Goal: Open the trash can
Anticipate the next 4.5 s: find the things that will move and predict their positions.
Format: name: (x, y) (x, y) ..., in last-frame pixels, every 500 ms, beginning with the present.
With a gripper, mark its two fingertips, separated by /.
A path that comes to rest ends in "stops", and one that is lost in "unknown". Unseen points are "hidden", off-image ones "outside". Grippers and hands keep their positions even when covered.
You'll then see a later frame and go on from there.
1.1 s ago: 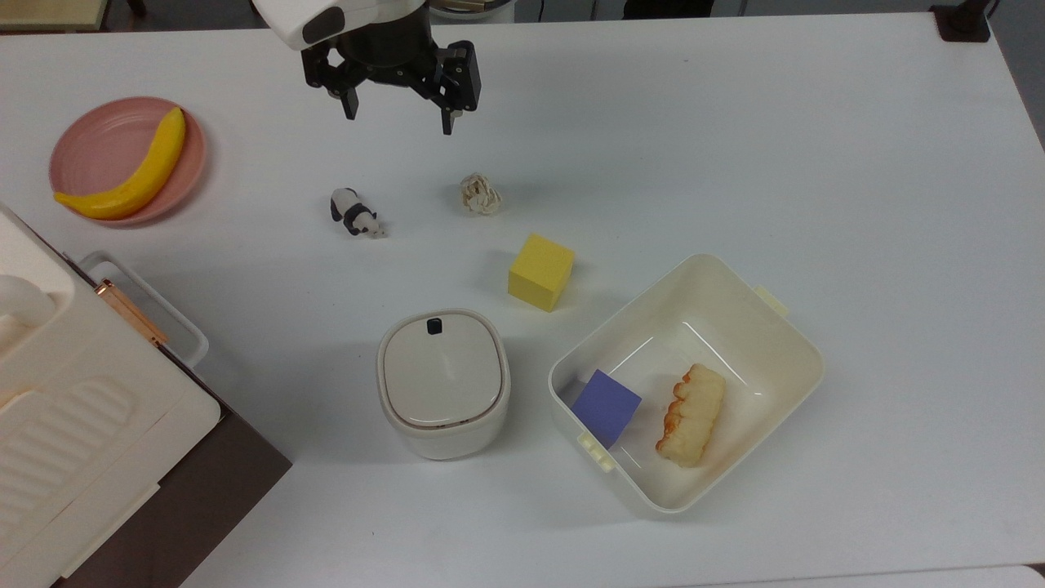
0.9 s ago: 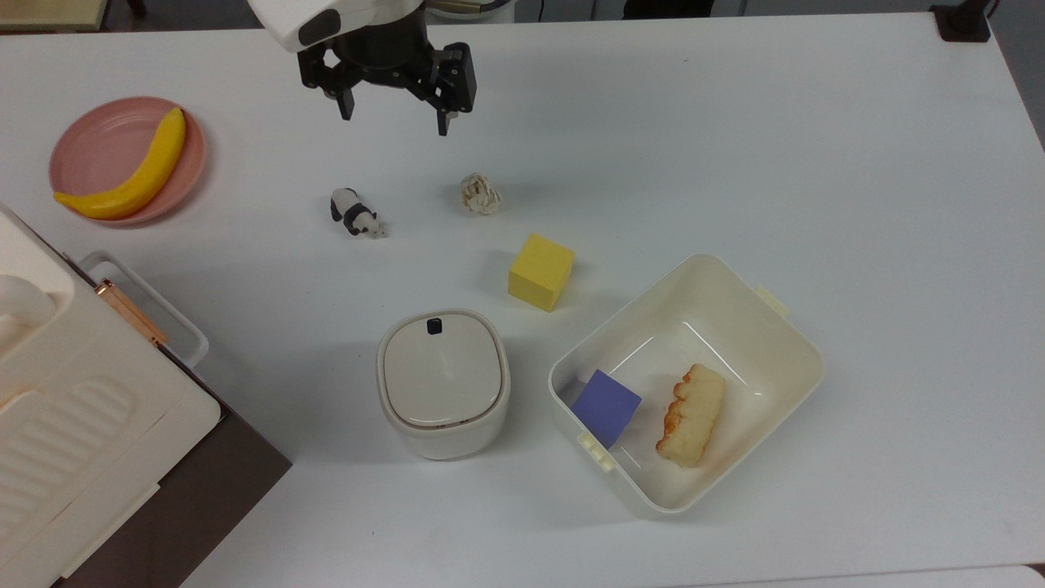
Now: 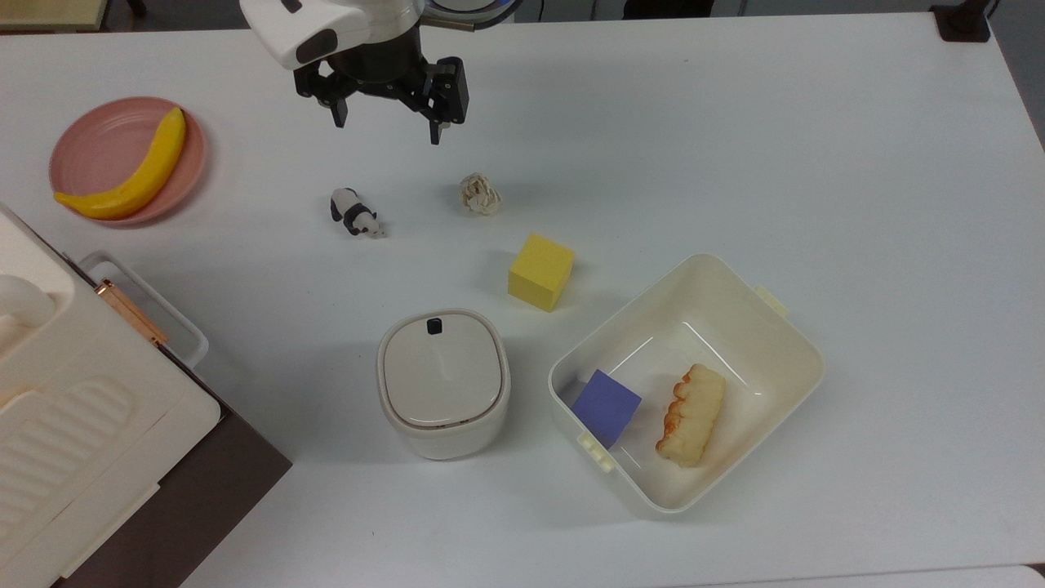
gripper: (347, 125)/(433, 140) (350, 147)/(432, 161) (357, 164)/(430, 170) (353, 165)/(439, 166) (357, 191)/(436, 190) (408, 264)/(423, 263) (438, 300)/(439, 300) (446, 333)/(447, 333) (444, 331)/(445, 331) (405, 198)/(468, 199)

